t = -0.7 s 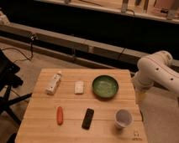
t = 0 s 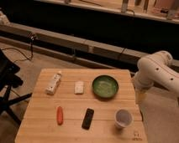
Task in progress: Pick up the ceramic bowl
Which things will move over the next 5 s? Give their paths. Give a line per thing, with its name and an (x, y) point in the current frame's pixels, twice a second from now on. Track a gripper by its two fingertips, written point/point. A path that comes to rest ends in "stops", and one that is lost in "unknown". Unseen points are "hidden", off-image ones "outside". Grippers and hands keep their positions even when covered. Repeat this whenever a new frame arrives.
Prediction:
robot's right gripper: (136, 102)/(130, 82) (136, 102)/(130, 82) (136, 101)/(130, 82) (134, 100)/(128, 80) (132, 98)/(125, 79) (130, 97)/(122, 79) (128, 96)/(119, 78) (126, 95)/(116, 78) (123, 94)/(113, 77) (121, 93)/(110, 78) (119, 93)/(108, 78)

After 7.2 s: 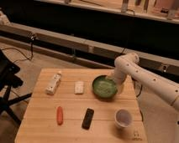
robot's right gripper: (116, 93)/(105, 80) (116, 94)/(105, 80) (116, 94)/(105, 80) (113, 92)/(106, 83) (112, 89)/(108, 85) (117, 89)/(105, 77) (123, 95)/(110, 83) (120, 99)/(107, 88) (118, 95)/(111, 89) (115, 92)/(113, 90) (116, 89)/(114, 88)

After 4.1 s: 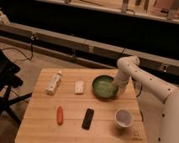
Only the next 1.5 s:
green ceramic bowl: (105, 87) (106, 85) (106, 84) (106, 83)
robot's right gripper: (117, 94)/(112, 89) (115, 91)/(114, 90) (116, 89)/(114, 88) (117, 86)/(115, 85)

